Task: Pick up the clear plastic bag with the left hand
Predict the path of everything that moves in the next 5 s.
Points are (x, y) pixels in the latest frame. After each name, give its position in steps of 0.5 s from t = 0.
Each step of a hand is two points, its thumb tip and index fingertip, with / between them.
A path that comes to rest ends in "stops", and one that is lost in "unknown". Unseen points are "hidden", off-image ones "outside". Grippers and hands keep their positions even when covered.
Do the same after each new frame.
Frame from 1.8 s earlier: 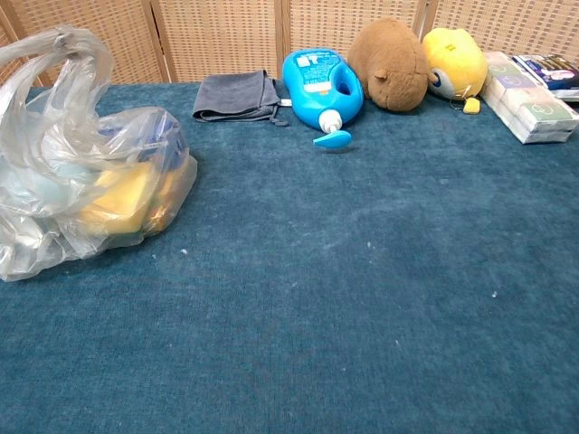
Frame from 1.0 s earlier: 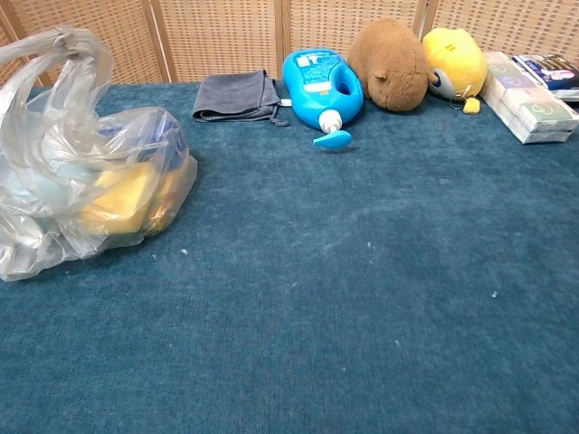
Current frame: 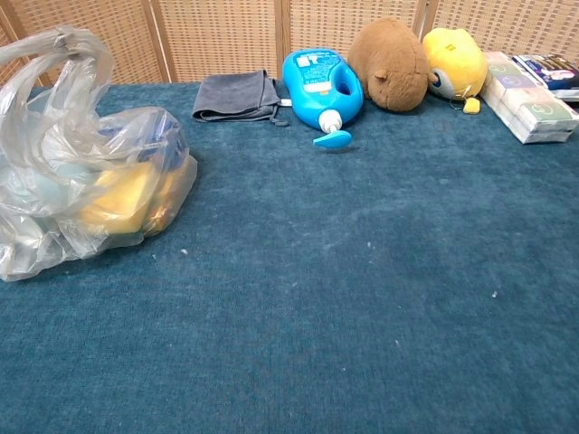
clear plastic bag with items: (87, 169) (87, 169) (87, 169) (87, 169) (87, 169) (87, 170) (88, 172) (89, 174) (90, 179) (91, 182) (91, 184)
left robot hand: outside outside outside outside (0, 0)/(20, 31) (0, 0)/(46, 48) (0, 0)/(72, 58) (0, 1)/(95, 67) (14, 17)/(107, 86) (48, 34)/(130, 102) (70, 64)/(143, 114)

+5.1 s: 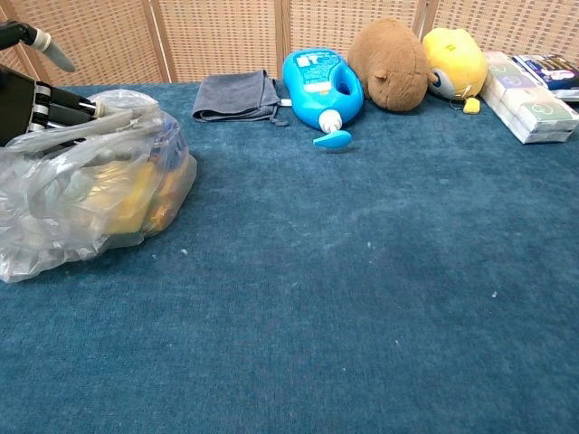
clear plastic bag with items: (91, 184) (89, 177) (84, 165) (82, 157) (81, 153) (81, 152) (82, 165) (82, 162) (82, 153) (84, 145) (95, 128)
left robot hand: (73, 71)/(145, 116) (50, 26)/(101, 109) (15, 0)/(58, 76) (1, 0)/(16, 20) outside outside (0, 0)/(24, 35) (0, 0)/(8, 40) outside outside outside

